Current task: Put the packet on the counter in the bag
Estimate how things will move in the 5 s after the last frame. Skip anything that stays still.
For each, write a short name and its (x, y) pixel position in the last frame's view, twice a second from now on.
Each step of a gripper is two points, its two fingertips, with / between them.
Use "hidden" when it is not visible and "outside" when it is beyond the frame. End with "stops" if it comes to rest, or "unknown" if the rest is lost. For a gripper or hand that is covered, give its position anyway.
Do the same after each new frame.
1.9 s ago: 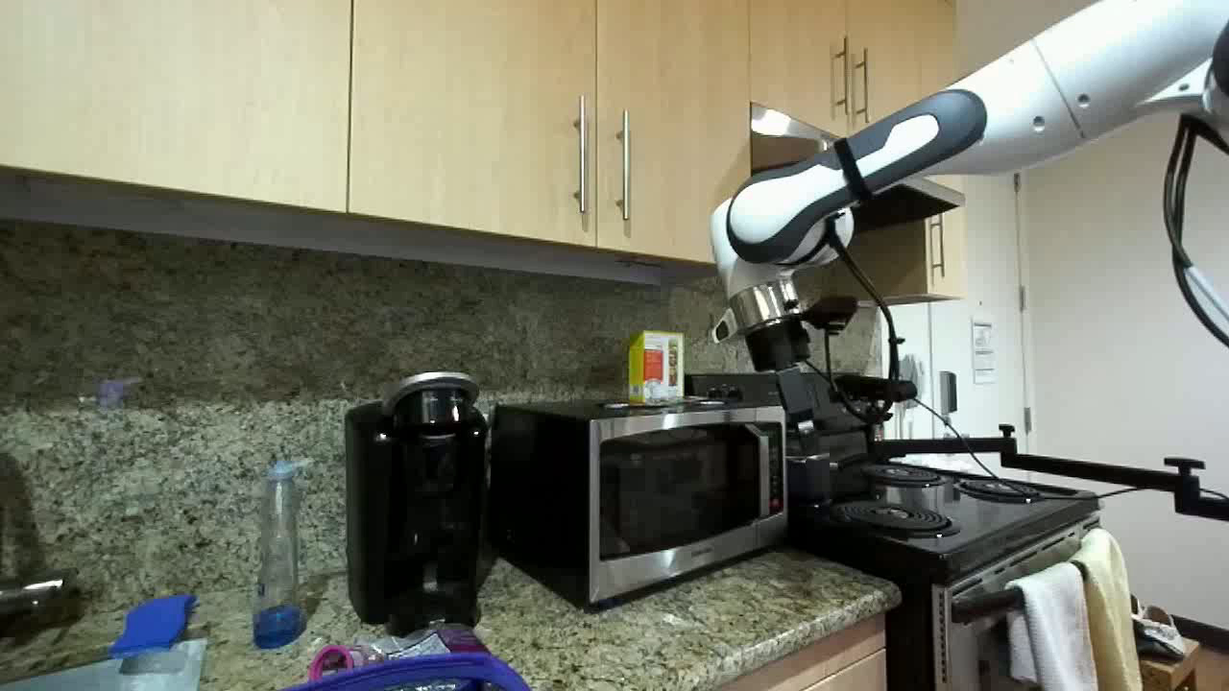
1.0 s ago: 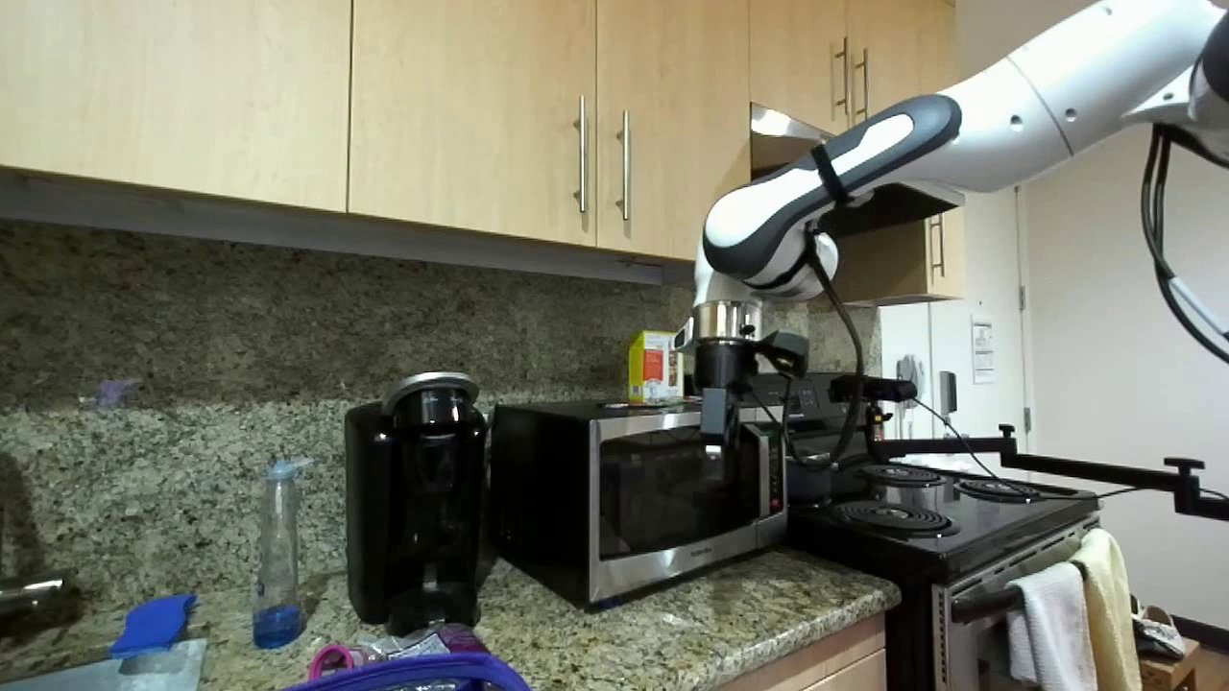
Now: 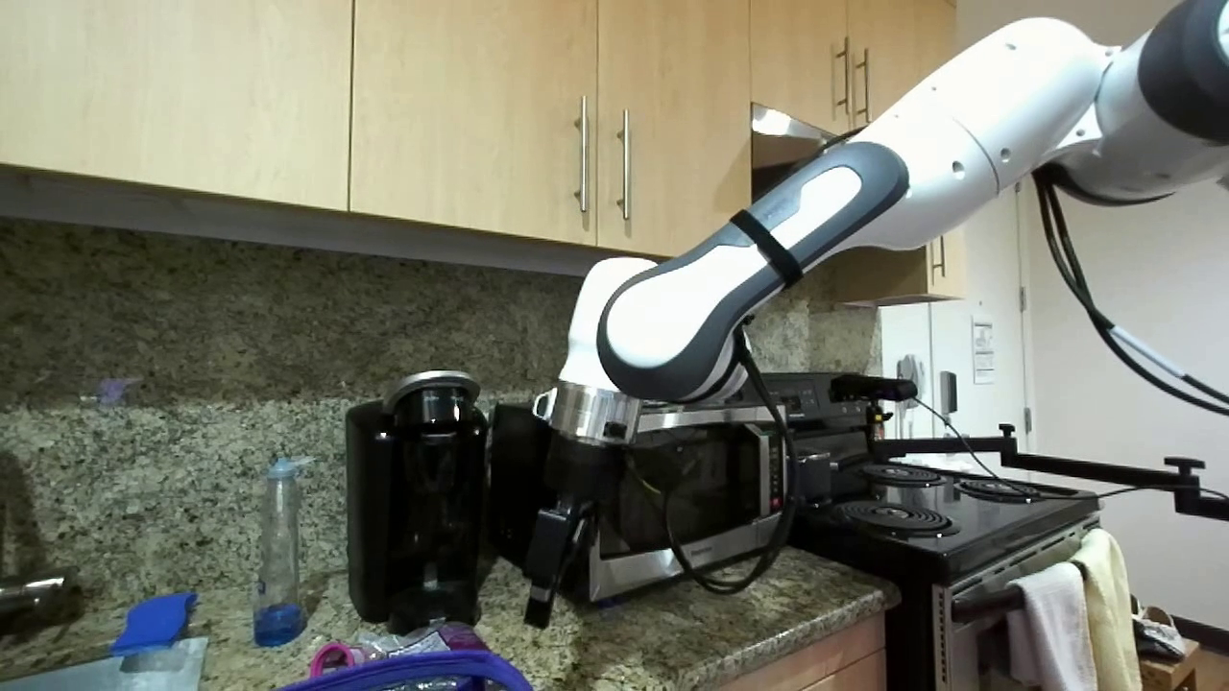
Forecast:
clear packet of mixed nuts: (423, 649) (423, 649) (423, 649) (423, 649) (423, 649) (423, 649) (423, 649) (423, 649) (423, 649) (419, 652) (386, 649)
gripper: (569, 593)/(538, 625) (569, 588)/(531, 620) (538, 583)/(469, 620) (502, 567)/(425, 592) (505, 600)/(429, 634) (499, 640)/(424, 677) (485, 665)/outside (501, 655)/(426, 682) (492, 676)/outside (471, 677)/(445, 689) (420, 650)/(412, 654)

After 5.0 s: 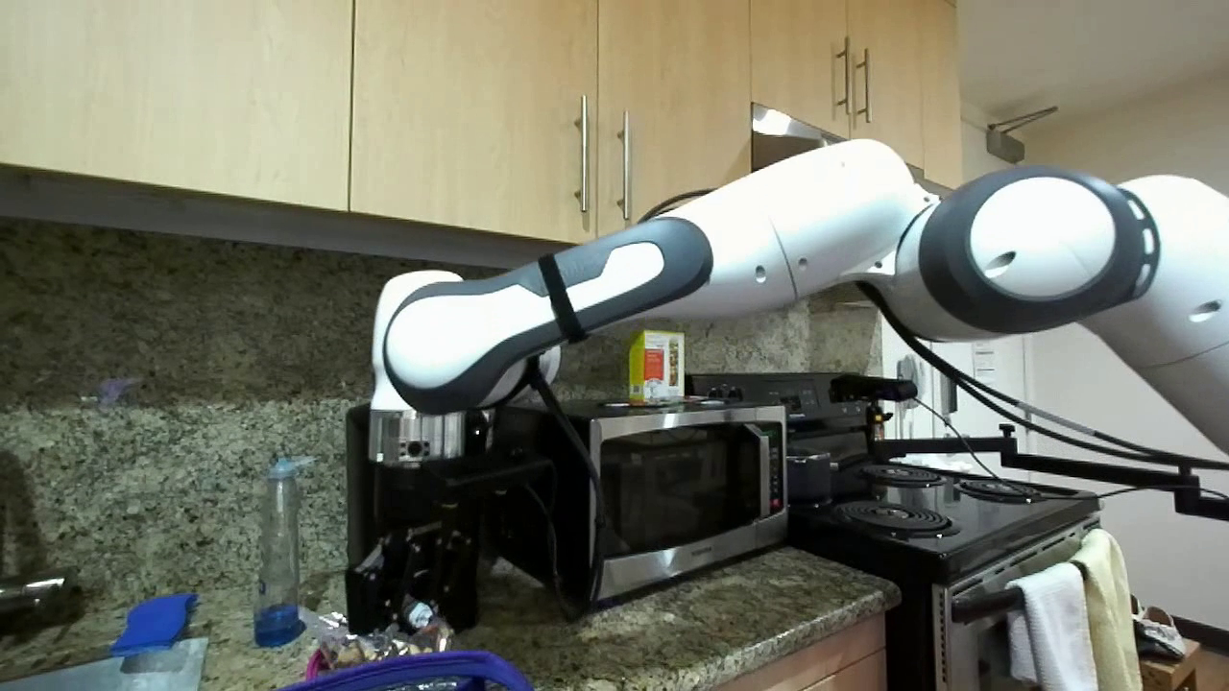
clear packet of mixed nuts: (386, 649) (372, 554) (303, 577) (343, 632) hidden hidden hidden hidden hidden (211, 685) hidden
gripper: (420, 650)/(412, 654) (398, 541)/(392, 543) (347, 541)/(340, 546) (375, 621)/(372, 628) (454, 684)/outside outside outside outside outside outside outside

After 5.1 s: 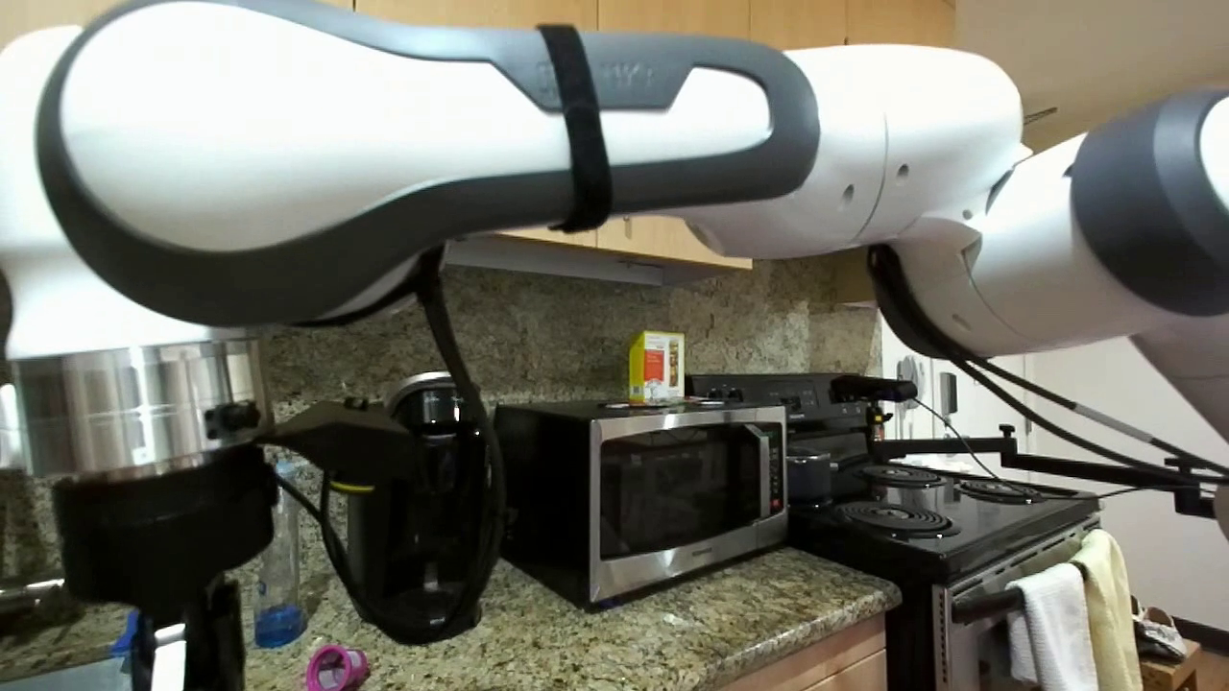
clear packet of mixed nuts: hidden hidden hidden hidden hidden hidden hidden hidden (27, 591) (76, 624) (125, 656)
gripper: outside outside outside outside outside outside outside outside outside (79, 519)/(66, 525) (205, 673)/(197, 682)

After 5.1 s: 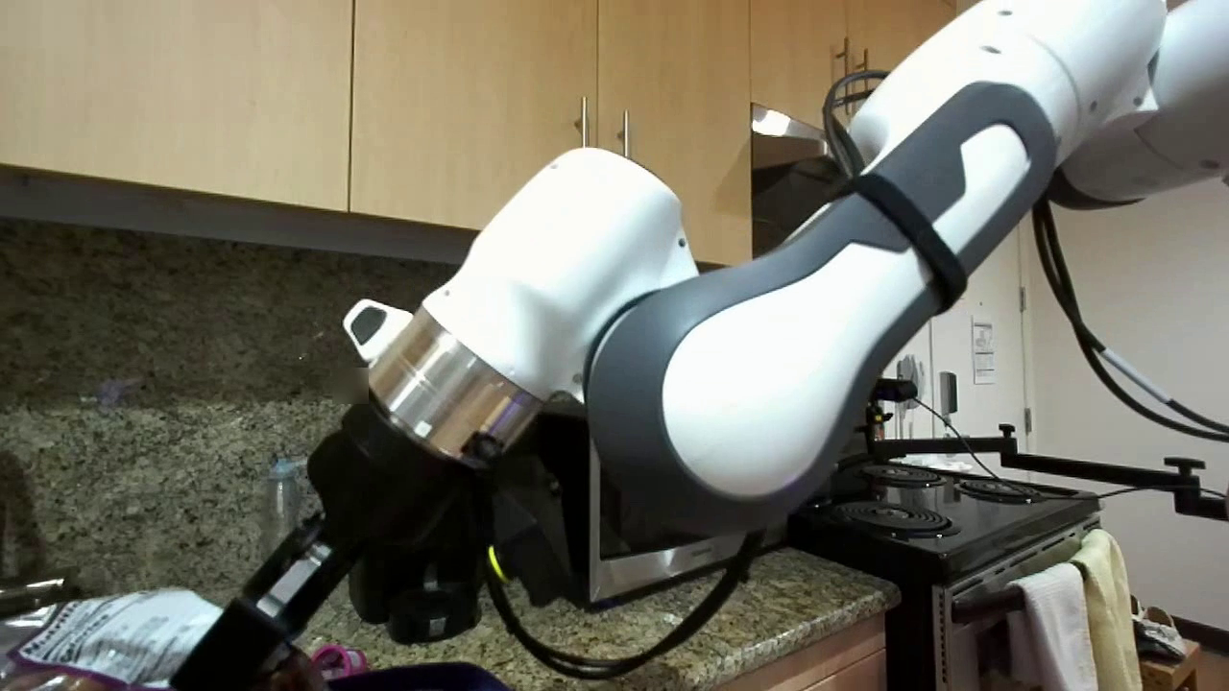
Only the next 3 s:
gripper: (210, 686)/outside outside outside outside (278, 683)/outside (423, 511)/(375, 607) (545, 357)/(528, 405)

